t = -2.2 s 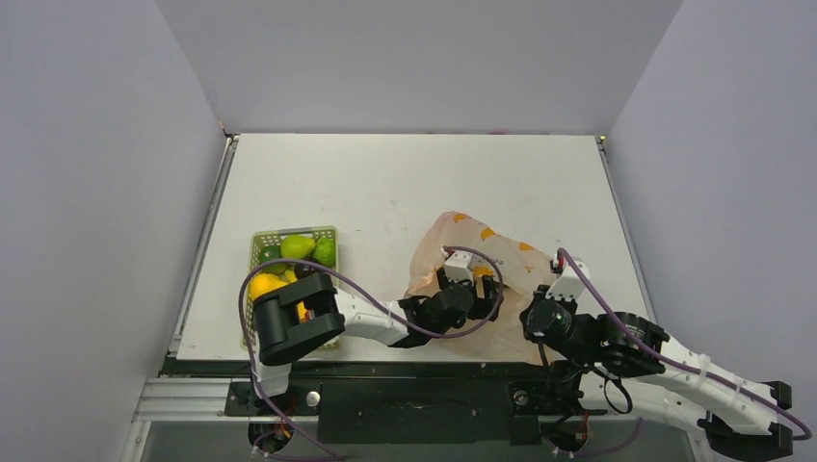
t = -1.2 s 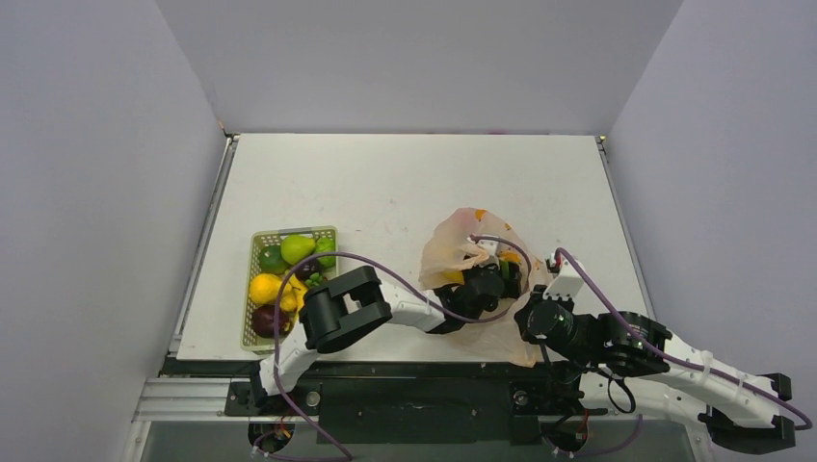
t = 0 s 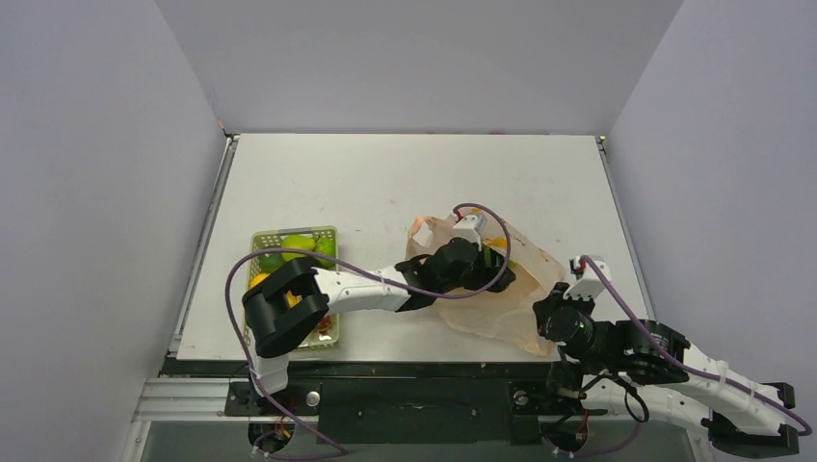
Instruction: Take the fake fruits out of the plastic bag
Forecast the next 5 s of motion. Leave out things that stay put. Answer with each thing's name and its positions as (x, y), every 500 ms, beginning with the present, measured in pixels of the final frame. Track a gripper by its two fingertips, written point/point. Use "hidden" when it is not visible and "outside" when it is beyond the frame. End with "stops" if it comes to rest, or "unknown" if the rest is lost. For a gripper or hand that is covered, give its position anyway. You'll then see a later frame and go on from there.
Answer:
dark green avocado: hidden (479, 273) (383, 264) hidden hidden (320, 313) (320, 310) (319, 308) (319, 308) hidden hidden
robot's left gripper: (488, 273)/(513, 277) (481, 281)/(503, 288) (384, 262)/(409, 269) (302, 283)/(335, 281) (289, 299)/(319, 289) (302, 321)/(331, 308) (300, 312)/(332, 298) (369, 276)/(386, 273) (453, 299)/(481, 309) (457, 288)/(490, 282) (445, 280)/(473, 267)

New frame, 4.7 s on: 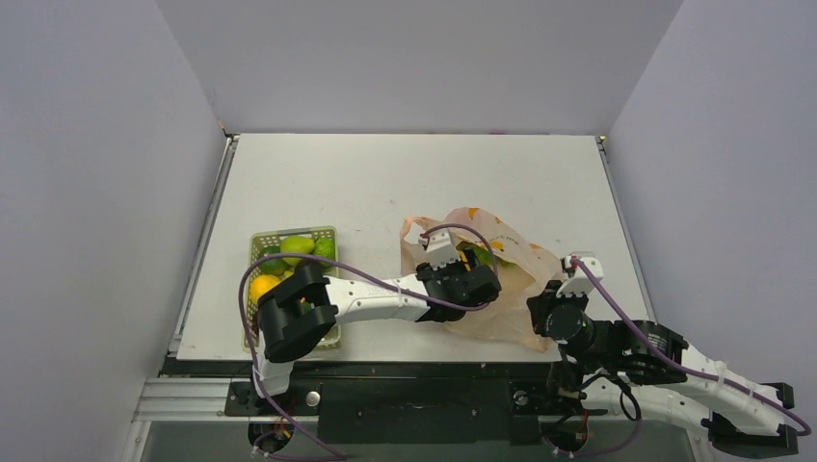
yellow mango: (458, 264) (457, 260) hidden hidden (473, 281) (403, 292) (333, 303) hidden hidden hidden hidden
robot's left gripper: (447, 282)/(475, 272) (446, 273)/(471, 258) (444, 263)/(462, 252) (453, 265)/(472, 258) (472, 288)/(490, 288) (396, 285)/(414, 289) (316, 301)/(341, 297) (286, 266)/(310, 259) (282, 262)/(306, 258) (263, 268)/(299, 258) (317, 264)/(343, 255)

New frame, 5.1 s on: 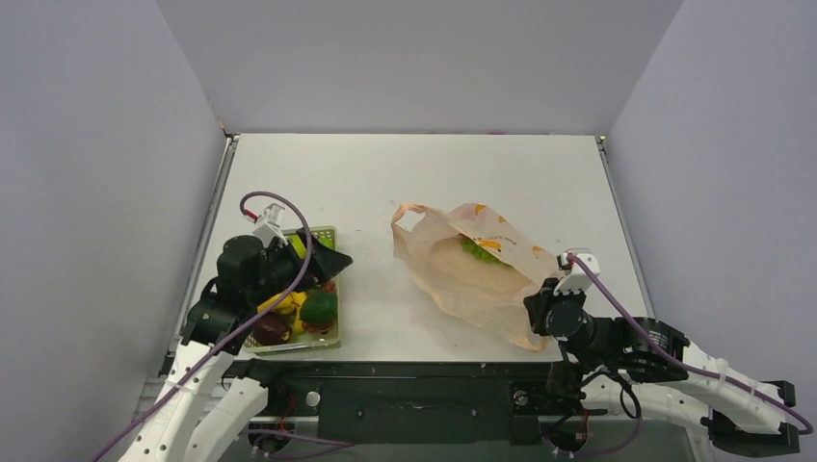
translucent peach plastic bag: (477, 268) (480, 277) (482, 286) (477, 281) (475, 279) (478, 283) (472, 283) (469, 281) (466, 277) stops
robot's left gripper: (329, 267)/(351, 258) (427, 320)/(448, 329) (459, 314)/(485, 324) (475, 296)/(489, 299) (469, 288)/(488, 288) (480, 287)/(491, 285) (470, 266)/(483, 258) (467, 250)/(477, 240) (464, 242)/(465, 241) (459, 240)/(460, 239) (477, 275)/(479, 275)
robot's right gripper: (525, 299)/(528, 299) (507, 325)/(510, 324) (521, 339)/(524, 339) (513, 313)/(515, 312) (517, 316)/(519, 315) (511, 332)/(514, 331) (511, 325)/(513, 325) (511, 325)/(513, 325) (510, 326)/(513, 325) (513, 319)/(516, 319) (517, 309)/(520, 309)

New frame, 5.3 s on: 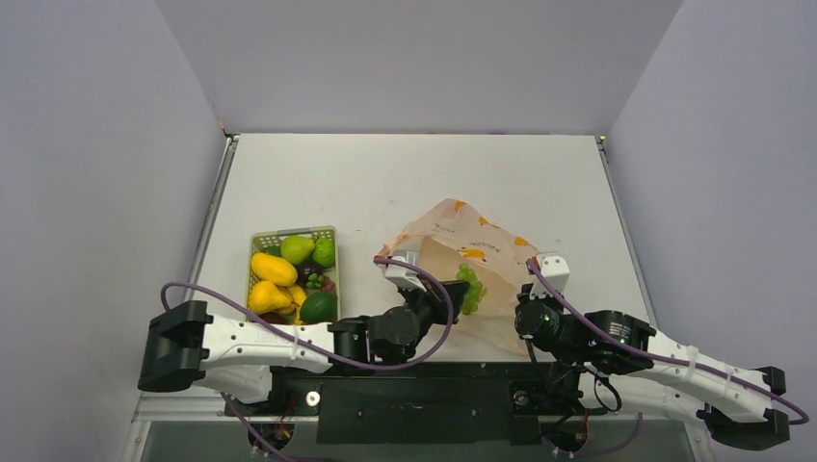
bunch of green grapes: (470, 288) (399, 279) (332, 284) hidden (322, 263) stops
robot's left gripper: (466, 281)/(468, 281) (397, 266)/(399, 266) (304, 268)/(306, 268) (285, 250)/(288, 250) (298, 246)/(301, 246) (296, 253)/(309, 250) (289, 259)/(311, 250) (388, 294)/(400, 291) (447, 295)/(471, 302) (446, 261)/(473, 262) (443, 271)/(466, 270)
robot's right gripper: (517, 309)/(520, 309) (517, 309)/(520, 309) (517, 309)/(520, 308) (517, 309)/(520, 308) (517, 309)/(520, 308) (517, 309)/(520, 308) (517, 309)/(520, 308) (517, 309)/(520, 308) (517, 309)/(520, 309) (516, 310)/(518, 309) (494, 320)/(497, 319)

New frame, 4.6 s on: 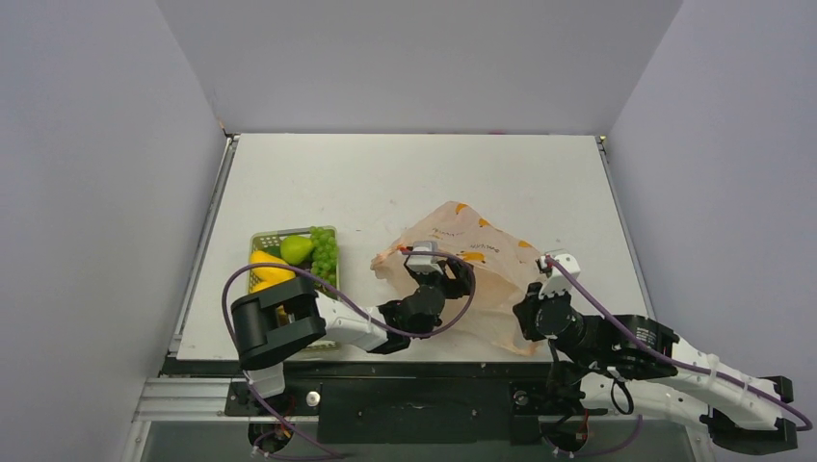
translucent peach plastic bag: (462, 274) (455, 282) (464, 283) (476, 282) (489, 279) (477, 279) (465, 286) (469, 286) (472, 280) (468, 281) (457, 307)
robot's left gripper: (445, 261)/(471, 261) (440, 274)/(462, 272) (438, 268)/(470, 265) (456, 246)/(491, 246) (473, 239)/(499, 238) (466, 243)/(470, 243) (453, 243)/(467, 243) (441, 238)/(466, 234) (442, 237)/(472, 227) (450, 232)/(479, 224) (431, 270)/(464, 268)
robot's right gripper: (514, 307)/(517, 307) (489, 345)/(492, 344) (513, 322)/(515, 322) (512, 316)/(515, 315) (515, 320)/(517, 320) (512, 325)/(515, 324) (514, 328)/(517, 327) (514, 329)/(516, 328) (508, 329)/(510, 328) (498, 334)/(500, 333) (489, 358)/(491, 356)

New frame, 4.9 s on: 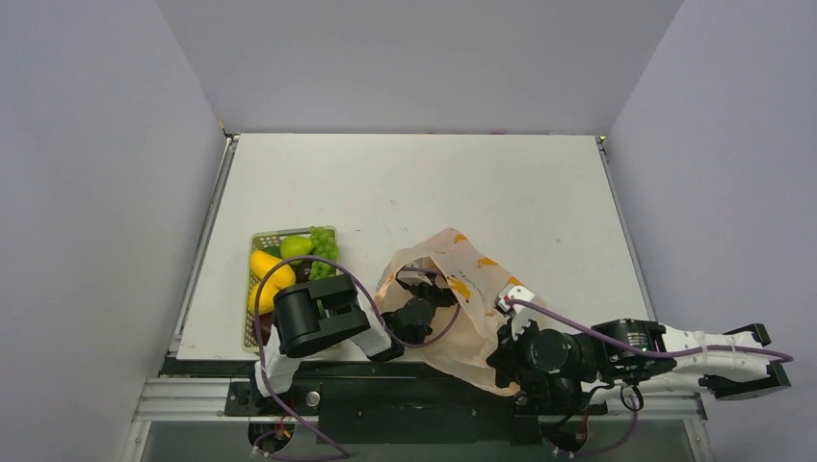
translucent peach plastic bag: (457, 308) (460, 303) (466, 295) (462, 290) (451, 291) (438, 292) (433, 295) (435, 294) (424, 315) (430, 319) (437, 318)
robot's left gripper: (435, 270)/(467, 269) (433, 258)/(467, 253) (444, 238)/(473, 231) (450, 227)/(454, 225) (442, 248)/(446, 247) (457, 254)/(465, 253) (456, 257)/(465, 256) (440, 264)/(454, 262) (429, 282)/(450, 281) (428, 272)/(454, 270) (431, 256)/(462, 253)
robot's right gripper: (487, 361)/(489, 359) (486, 357)/(488, 355) (482, 356)/(484, 354) (480, 356)/(482, 354) (506, 343)/(523, 334) (487, 312)/(529, 289) (463, 303)/(495, 271) (477, 281)/(479, 278) (457, 314)/(459, 311) (459, 317)/(461, 315) (457, 322)/(459, 319)

